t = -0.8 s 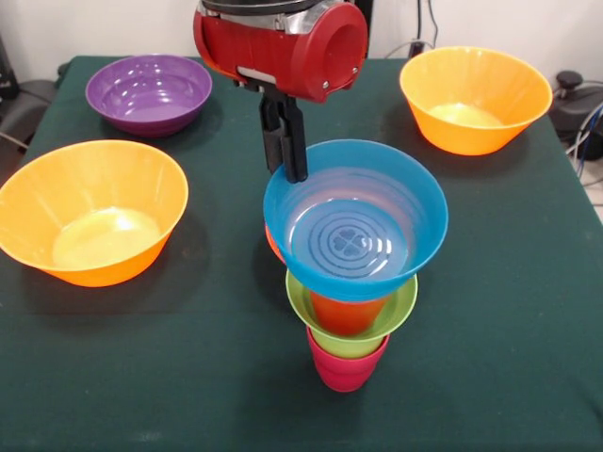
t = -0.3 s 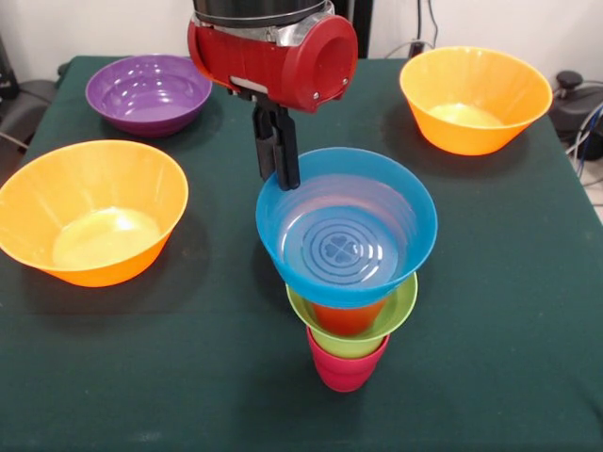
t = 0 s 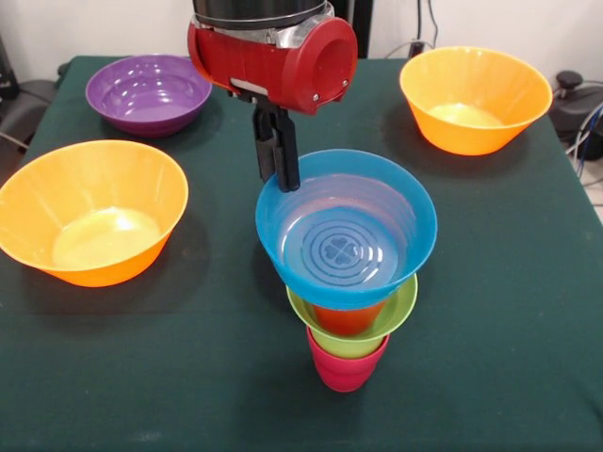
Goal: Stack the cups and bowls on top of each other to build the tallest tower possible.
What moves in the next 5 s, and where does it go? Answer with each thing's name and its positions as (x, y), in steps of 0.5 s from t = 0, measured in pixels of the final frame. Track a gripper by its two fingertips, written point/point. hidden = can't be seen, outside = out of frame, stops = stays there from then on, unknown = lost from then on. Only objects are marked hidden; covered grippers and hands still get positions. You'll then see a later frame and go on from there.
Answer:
translucent blue bowl: (346, 229) (348, 229) (354, 228) (361, 229) (361, 230) (362, 245) (361, 249) (361, 249) (360, 252) stops
gripper: (281, 185)/(281, 185) (282, 187)/(282, 187) (286, 187)/(286, 187) (297, 187)/(297, 187) (298, 190)/(298, 190) (314, 199)/(280, 185) (314, 201)/(274, 184) (314, 201)/(274, 184) (314, 201)/(274, 184) (316, 195)/(275, 179) (316, 191)/(275, 175)

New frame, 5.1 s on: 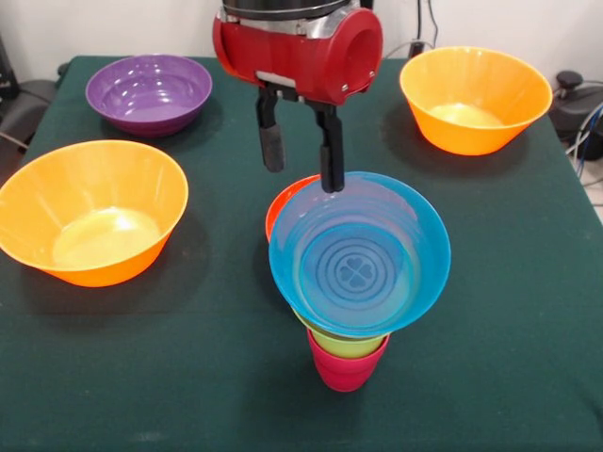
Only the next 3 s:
translucent blue bowl: (360, 254) (360, 254) (359, 265) (329, 441) hidden hidden hidden
gripper: (327, 187)/(284, 171) (352, 180)/(306, 165) (361, 126)/(309, 115) (392, 51)/(333, 45) (410, 42)/(350, 35) (403, 48)/(345, 40) (380, 51)/(325, 41)

